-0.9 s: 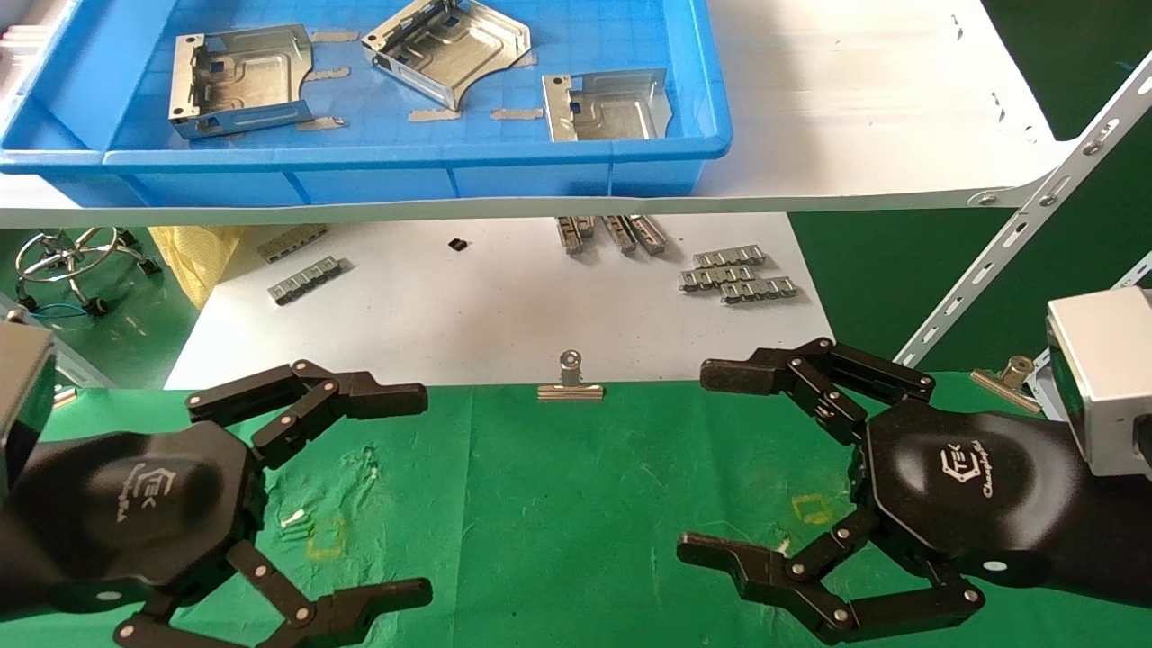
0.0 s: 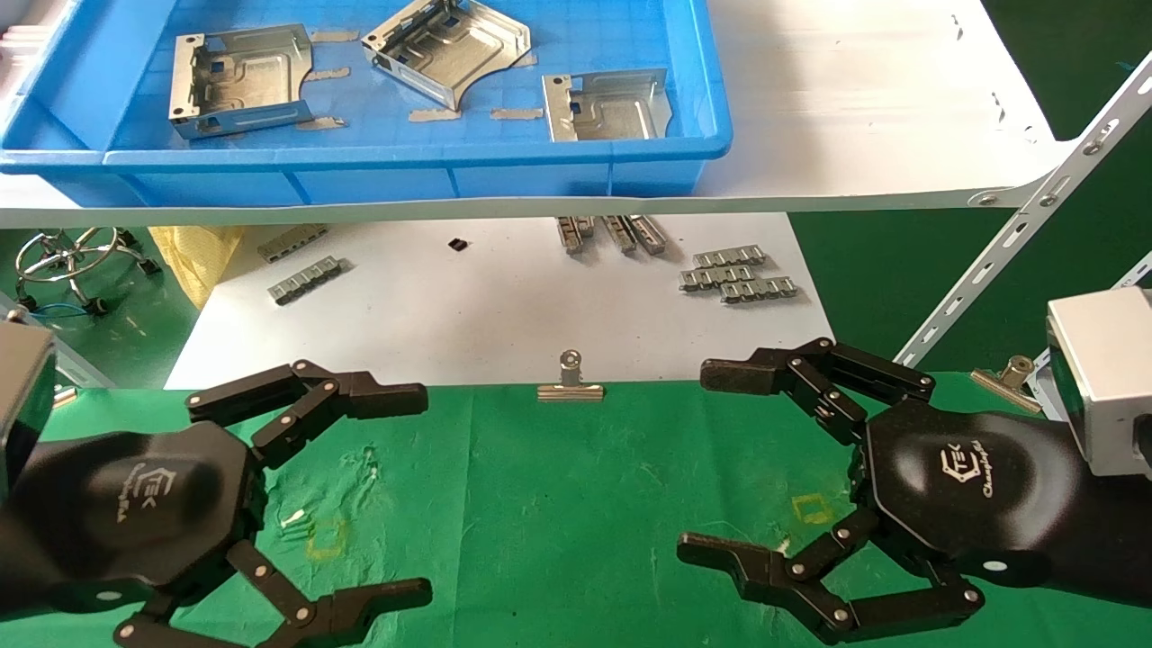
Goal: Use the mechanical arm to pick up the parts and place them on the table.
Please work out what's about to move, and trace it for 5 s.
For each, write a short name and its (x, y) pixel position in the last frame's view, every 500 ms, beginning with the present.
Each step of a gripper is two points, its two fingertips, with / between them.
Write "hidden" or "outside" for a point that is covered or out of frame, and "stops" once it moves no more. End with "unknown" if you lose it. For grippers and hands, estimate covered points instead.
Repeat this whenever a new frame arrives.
left gripper: (427, 398)/(430, 590) (427, 398)/(430, 590) (427, 398)/(430, 590) (427, 398)/(430, 590) (427, 398)/(430, 590) (427, 398)/(430, 590) (449, 269)/(446, 399) (472, 141)/(461, 207) (486, 36)/(470, 52) (465, 28)/(455, 45) (448, 21)/(441, 33)
right gripper: (702, 374)/(679, 547) (702, 374)/(679, 547) (702, 374)/(679, 547) (696, 382)/(674, 535) (680, 401)/(664, 506) (664, 419)/(653, 477) (664, 426)/(655, 469) (663, 434)/(657, 460) (664, 434)/(658, 459) (671, 411)/(656, 489) (687, 387)/(665, 525)

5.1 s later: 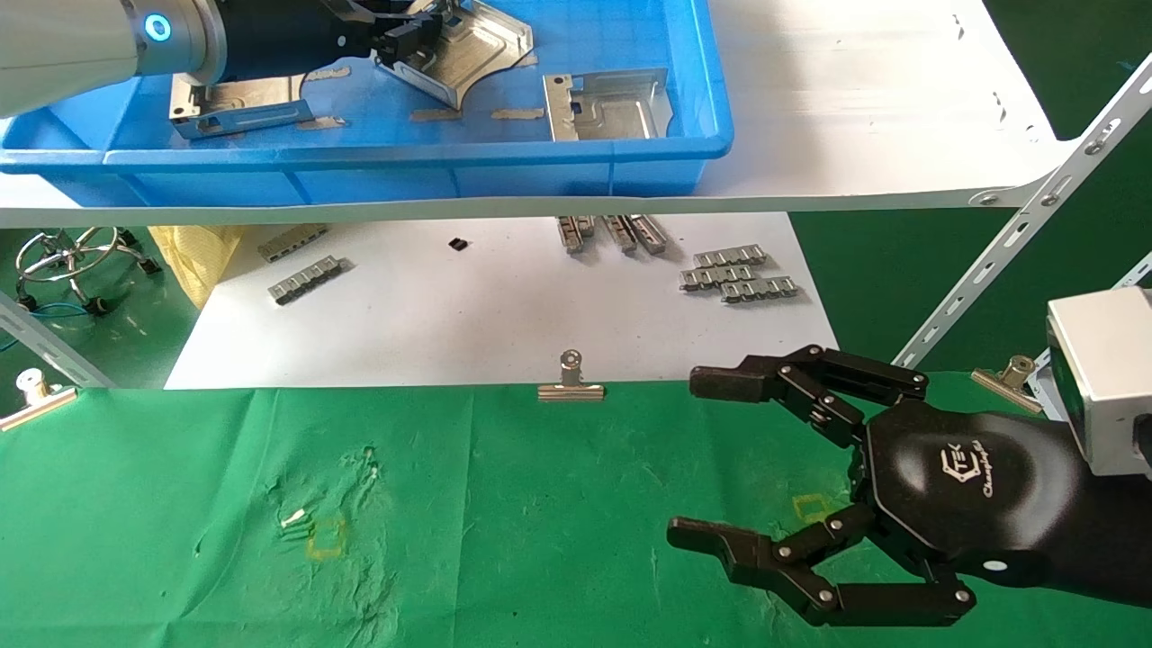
silver metal bracket: (452, 49) (470, 14) (480, 98) (427, 305) (339, 544) (329, 567) (333, 547) stops
left gripper: (445, 20)/(439, 31) outside (489, 45)/(492, 55) (463, 236)/(465, 248) (386, 486)/(385, 500) (367, 496)/(363, 523) (368, 447)/(369, 502) (369, 424)/(383, 511) (376, 412)/(391, 516) (397, 392)/(413, 507) (407, 380)/(425, 504)

